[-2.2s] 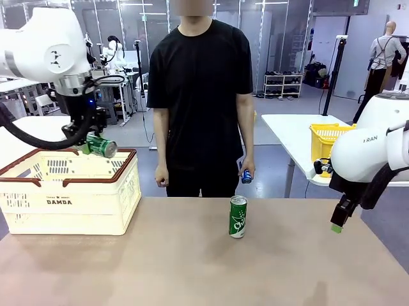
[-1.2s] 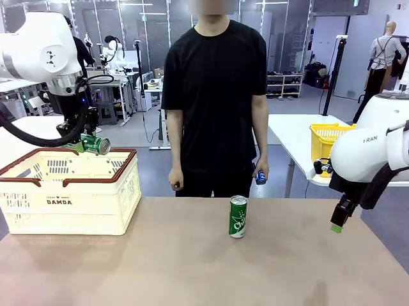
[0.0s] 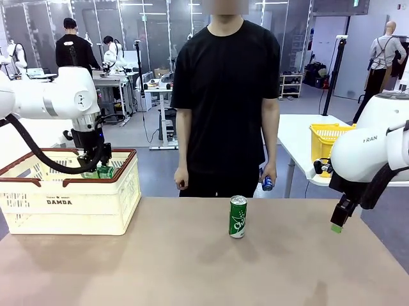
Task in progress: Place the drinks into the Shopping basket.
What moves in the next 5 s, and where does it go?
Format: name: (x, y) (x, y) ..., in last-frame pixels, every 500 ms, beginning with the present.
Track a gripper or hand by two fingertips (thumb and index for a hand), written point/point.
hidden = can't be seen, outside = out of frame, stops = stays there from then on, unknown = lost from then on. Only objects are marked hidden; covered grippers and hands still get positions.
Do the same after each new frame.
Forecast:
green soda can: (96, 172) (98, 183) (99, 194) (100, 201) stops
blue drink can: (265, 180) (255, 176) (244, 172) (237, 170) (240, 170) (248, 170) (260, 174) (269, 177) (271, 181) (262, 181) (255, 178)
hand on the left: (186, 187)/(180, 189) (176, 187)/(170, 189) (167, 187)/(161, 189) (161, 188)/(155, 190) (164, 188)/(158, 190) (172, 189)/(166, 191) (181, 190)/(175, 192) (189, 190)/(183, 192) (189, 189)/(183, 190) (182, 185)/(176, 187) (175, 185)/(169, 187)
hand on the right: (260, 182)/(273, 186) (250, 178)/(262, 182) (239, 175)/(251, 179) (233, 173)/(245, 176) (236, 172)/(247, 176) (244, 172)/(256, 176) (255, 176)/(267, 179) (263, 179)/(276, 183) (265, 182)/(278, 187) (256, 182)/(269, 187) (249, 180)/(262, 184)
robot's left gripper: (106, 173)/(96, 180) (112, 186)/(103, 193) (112, 192)/(103, 199) (114, 197)/(105, 204) (112, 197)/(104, 204) (110, 198)/(101, 204) (109, 197)/(100, 204) (109, 197)/(99, 204) (110, 195)/(100, 202) (110, 195)/(100, 202) (112, 186)/(102, 194)

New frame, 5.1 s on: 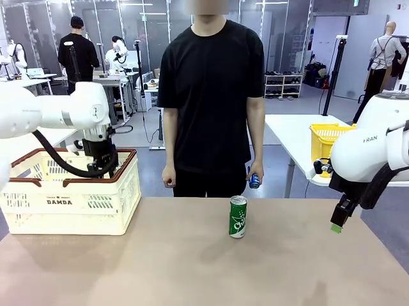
blue drink can: (253, 177) (251, 175) (253, 166) (259, 153) (263, 149) (267, 150) (270, 152) (281, 174) (295, 207) (300, 222) (300, 222)
hand on the left: (174, 185)/(167, 187) (170, 187)/(164, 189) (170, 188)/(164, 190) (174, 188)/(168, 190) (177, 188)/(171, 189) (179, 188)/(173, 190) (181, 188)/(174, 190) outside (181, 174)/(176, 175) (187, 177)/(181, 179) (205, 185)/(199, 189)
hand on the right: (247, 179)/(260, 184) (246, 176)/(258, 180) (251, 164)/(258, 173) (257, 147)/(263, 162) (261, 143)/(268, 157) (264, 144)/(273, 159) (267, 146)/(277, 160) (275, 169)/(290, 179) (285, 201)/(305, 211) (276, 196)/(288, 202) (268, 175)/(271, 180)
robot's left gripper: (113, 180)/(102, 187) (101, 158)/(85, 166) (66, 181)/(42, 185) (51, 206)/(28, 207) (48, 216)/(27, 215) (54, 214)/(34, 212) (109, 202)/(93, 195) (176, 200)/(160, 192) (212, 210)/(196, 203) (197, 207)/(181, 199) (163, 220)/(147, 213)

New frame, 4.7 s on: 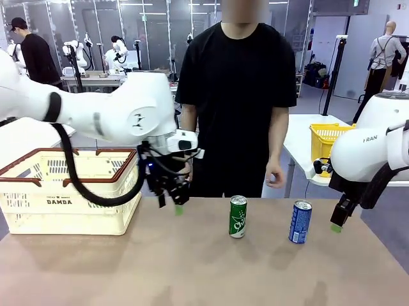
blue drink can: hidden hidden hidden hidden (350, 121) hidden hidden hidden (163, 178) (156, 183) (162, 185)
hand on the left: (190, 179)/(185, 182) (215, 189)/(208, 193) (206, 187)/(199, 190) (196, 184)/(190, 187) (190, 180)/(184, 183) (198, 171)/(195, 177) (201, 165)/(200, 174) (184, 170)/(181, 180) (168, 176)/(162, 186) (159, 180)/(151, 189) (164, 182)/(156, 190)
hand on the right: (268, 182)/(272, 187) (268, 170)/(270, 175) (295, 150)/(302, 151) (322, 131)/(334, 126) (344, 116)/(360, 107) outside outside outside outside outside outside
robot's left gripper: (178, 213)/(162, 205) (163, 220)/(147, 214) (164, 220)/(148, 213) (210, 213)/(193, 207) (242, 204)/(223, 198) (252, 195)/(229, 187) (254, 193)/(227, 184) (253, 193)/(227, 184) (253, 196)/(227, 188) (250, 205)/(225, 197) (250, 208)/(226, 200)

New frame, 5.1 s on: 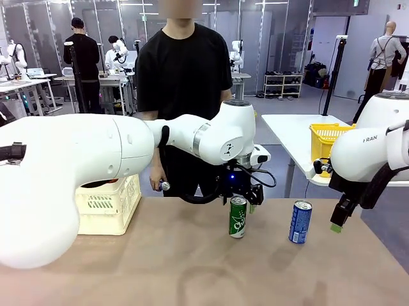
green soda can: (238, 217) (238, 217) (237, 217) (237, 211) (235, 190) (232, 171) (220, 162) (195, 147) (171, 132) (140, 124) (98, 127)
blue drink can: (164, 185) (175, 187) (186, 188) (196, 190) (199, 190) (193, 188) (182, 187) (170, 188) (159, 188) (152, 189) (151, 188)
hand on the left: (166, 182)/(158, 191) (177, 183)/(168, 192) (187, 184)/(179, 193) (197, 186)/(189, 195) (201, 186)/(192, 195) (196, 183)/(186, 194) (185, 183)/(176, 193) (174, 184)/(165, 194) (163, 184)/(154, 195) (155, 185)/(147, 195) (153, 184)/(146, 195)
hand on the right: outside outside outside (264, 172)/(266, 178) (271, 174)/(273, 181) (269, 177)/(271, 183) (259, 177)/(261, 183) (247, 176)/(249, 182) (236, 174)/(238, 180) (227, 172)/(229, 177) (223, 169)/(225, 175)
robot's left gripper: (251, 208)/(226, 200) (248, 211)/(230, 205) (242, 211)/(235, 208) (247, 209)/(231, 205) (246, 182)/(228, 178) (241, 162)/(224, 158) (240, 164)/(223, 159) (235, 162)/(219, 157) (197, 128)/(180, 125) (146, 115)/(129, 114) (105, 119)/(87, 120)

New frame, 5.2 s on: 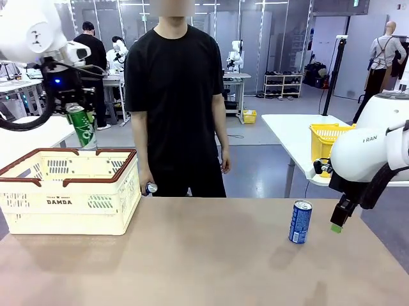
green soda can: (82, 128) (71, 133) (61, 138) (60, 147) (54, 167) (55, 179) (57, 191) (58, 199) (59, 201) stops
hand on the right: (222, 168)/(224, 173) (224, 169)/(227, 174) (227, 170)/(229, 175) stops
robot's left gripper: (90, 120)/(73, 122) (69, 130)/(51, 130) (69, 132)/(52, 132) (69, 140)/(52, 141) (62, 161)/(46, 160) (61, 172)/(47, 172) (64, 185)/(50, 185) (65, 192)/(52, 192) (66, 192)/(53, 192) (70, 192)/(49, 192) (69, 179)/(47, 179)

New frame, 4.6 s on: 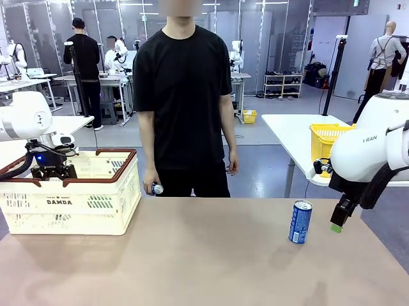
robot's left gripper: (70, 191)/(49, 192) (69, 176)/(48, 176) (69, 165)/(47, 164) (69, 164)/(47, 164) (69, 164)/(47, 164) (71, 150)/(50, 149) (44, 155)/(24, 150) (16, 189)/(10, 177) (15, 194)/(15, 179) stops
robot's right gripper: (346, 217)/(335, 232) (346, 217)/(335, 232) (346, 217)/(335, 232) (346, 217)/(335, 232) (346, 217)/(335, 232) (346, 217)/(335, 232) (346, 217)/(335, 231) (342, 215)/(332, 229) (313, 196)/(305, 210) (310, 188)/(302, 201) (312, 187)/(305, 200)

